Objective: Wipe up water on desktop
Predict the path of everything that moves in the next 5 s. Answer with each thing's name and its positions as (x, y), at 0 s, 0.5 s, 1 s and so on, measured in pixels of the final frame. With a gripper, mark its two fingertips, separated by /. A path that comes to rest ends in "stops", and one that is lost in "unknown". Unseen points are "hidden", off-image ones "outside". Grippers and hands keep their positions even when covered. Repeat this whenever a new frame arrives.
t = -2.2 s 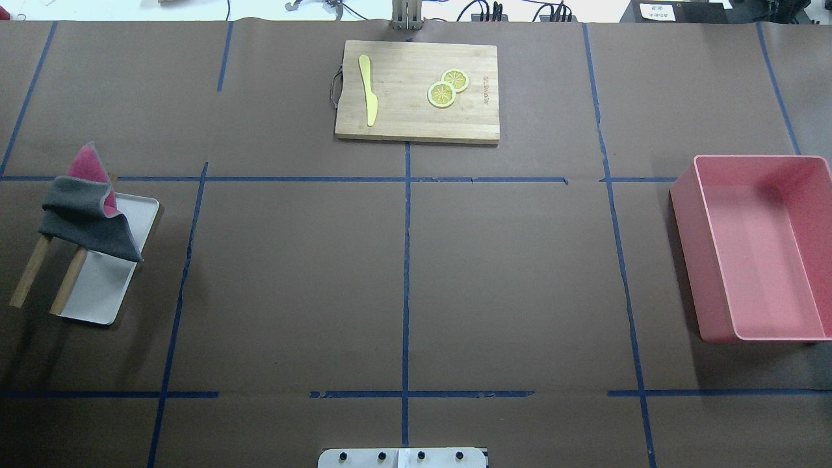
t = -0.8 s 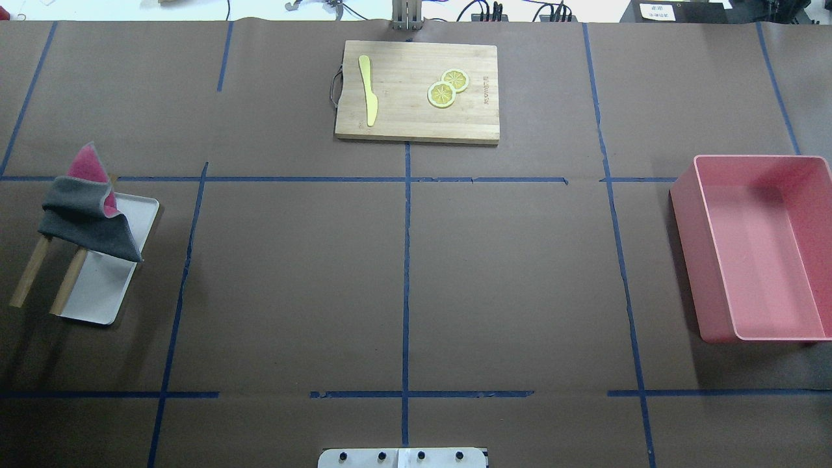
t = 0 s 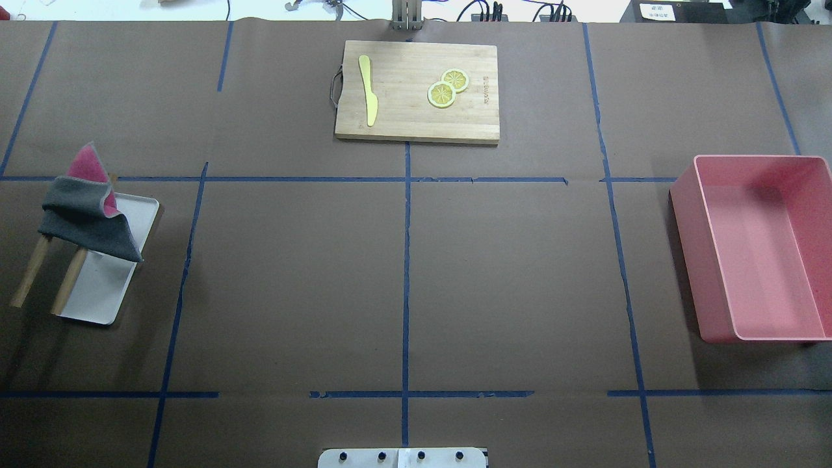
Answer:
grey and pink cloth: (88, 209) (88, 209) (88, 209) (88, 209) (88, 209) (88, 209) (90, 213) (86, 210) (81, 180) (103, 136) (172, 118)
robot's left gripper: outside outside/(31, 176) (22, 181)/(63, 179) (35, 181)/(68, 179) (41, 180)/(70, 179) (48, 182)/(74, 181) (67, 191)/(74, 190) (64, 188)/(66, 188) (47, 164)/(48, 164) (78, 98)/(80, 97) (149, 86)/(150, 85)
robot's right gripper: outside outside outside outside outside outside outside outside outside outside (715, 119)/(760, 119)

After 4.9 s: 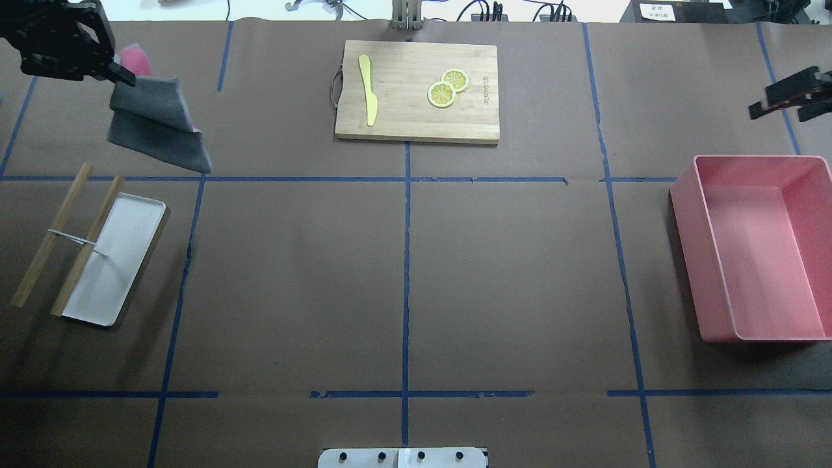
grey and pink cloth: (155, 116) (233, 124) (280, 142) (310, 164) (370, 220) (388, 236) (387, 231) (386, 226) (386, 223) (387, 221) (422, 223)
robot's left gripper: (131, 85)/(133, 84) (211, 95)/(213, 93) (265, 117)/(267, 116) (317, 155)/(318, 154) (369, 194)/(370, 193) (381, 208)/(383, 207) (382, 208)/(384, 207) (382, 208)/(384, 207) (373, 212)/(391, 202) (347, 212)/(400, 181) (298, 166)/(348, 130)
robot's right gripper: (753, 119)/(798, 121) (582, 126)/(629, 124) (449, 185)/(499, 171) (381, 229)/(433, 205) (366, 240)/(418, 213) (365, 243)/(416, 215) (371, 240)/(411, 219) (387, 232)/(391, 230) (386, 232)/(391, 229) (389, 231)/(393, 229) (423, 239)/(427, 237)

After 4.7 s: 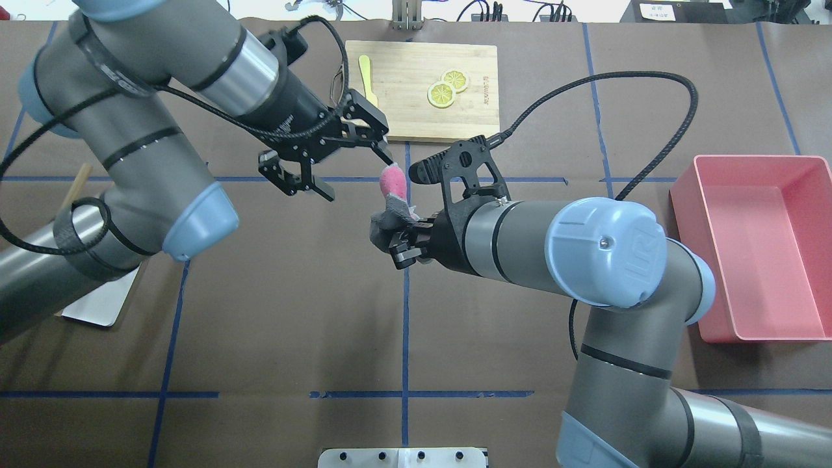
grey and pink cloth: (395, 217) (450, 230) (510, 248) (531, 275) (534, 308) (545, 293) (558, 271) (571, 256) (559, 269) (516, 314) (508, 310)
robot's left gripper: (331, 192)/(383, 158) (265, 139)/(314, 102) (178, 93)/(227, 65) (94, 88)/(143, 73) outside/(33, 95) outside outside outside outside outside outside
robot's right gripper: (400, 233)/(405, 230) (456, 245)/(461, 243) (511, 244)/(515, 242) (522, 272)/(527, 270) (520, 296)/(525, 294) (532, 273)/(536, 272) (575, 218)/(579, 218) (581, 216)/(585, 215) (539, 247)/(542, 246) (486, 311)/(490, 310) (477, 308)/(481, 307)

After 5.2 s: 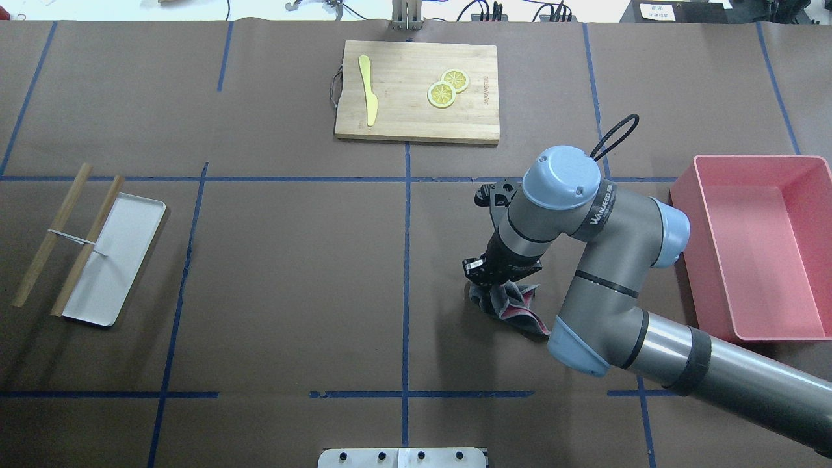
grey and pink cloth: (508, 304) (530, 267) (563, 226) (604, 185) (694, 150) (815, 161) (826, 177) (775, 214) (742, 235) stops
robot's right gripper: (483, 292)/(487, 292) (511, 247)/(515, 247) (540, 212)/(544, 212) (595, 168)/(599, 168) (717, 127)/(722, 126) (827, 151)/(831, 150) outside (823, 181)/outside outside outside outside

